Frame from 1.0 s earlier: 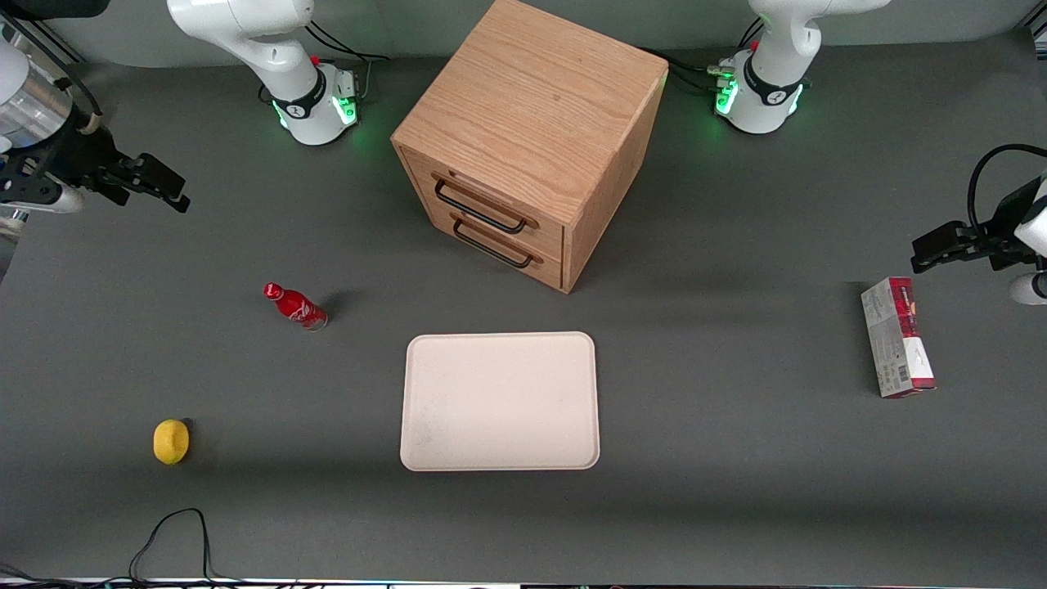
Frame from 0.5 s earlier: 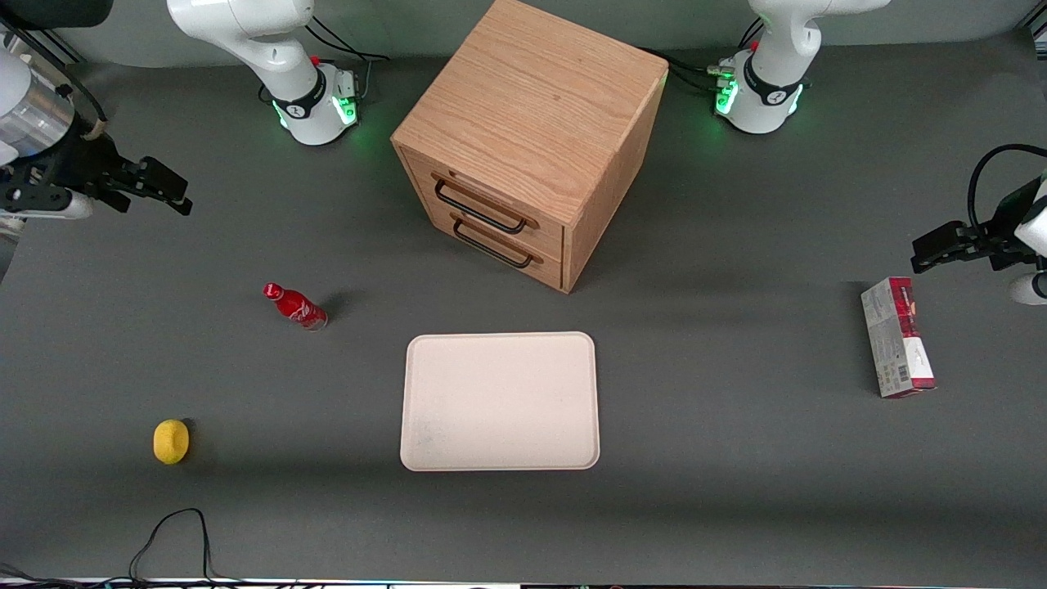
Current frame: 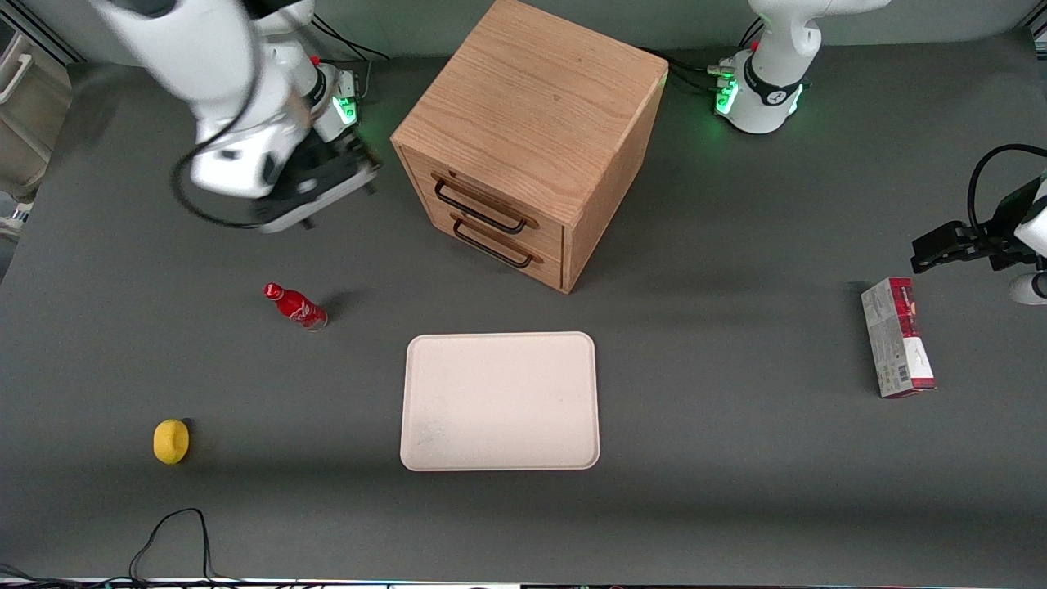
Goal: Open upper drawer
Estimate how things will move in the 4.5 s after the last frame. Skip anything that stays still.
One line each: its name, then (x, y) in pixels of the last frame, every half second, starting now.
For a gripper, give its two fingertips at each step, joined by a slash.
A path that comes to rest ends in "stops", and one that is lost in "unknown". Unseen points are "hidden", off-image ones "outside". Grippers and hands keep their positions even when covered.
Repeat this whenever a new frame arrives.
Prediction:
upper wooden drawer with black handle: (517, 151) (517, 151) (517, 151) (517, 151) (516, 152) (509, 163) (489, 197) (464, 238) (453, 254) (453, 254)
gripper: (313, 221)/(369, 189) (417, 196)/(457, 152) (445, 233)/(478, 190) (450, 245)/(480, 201) (450, 256)/(478, 213) (450, 263)/(476, 219) (417, 305)/(444, 261) (375, 350)/(407, 306) (323, 377)/(363, 334) (172, 323)/(236, 310)

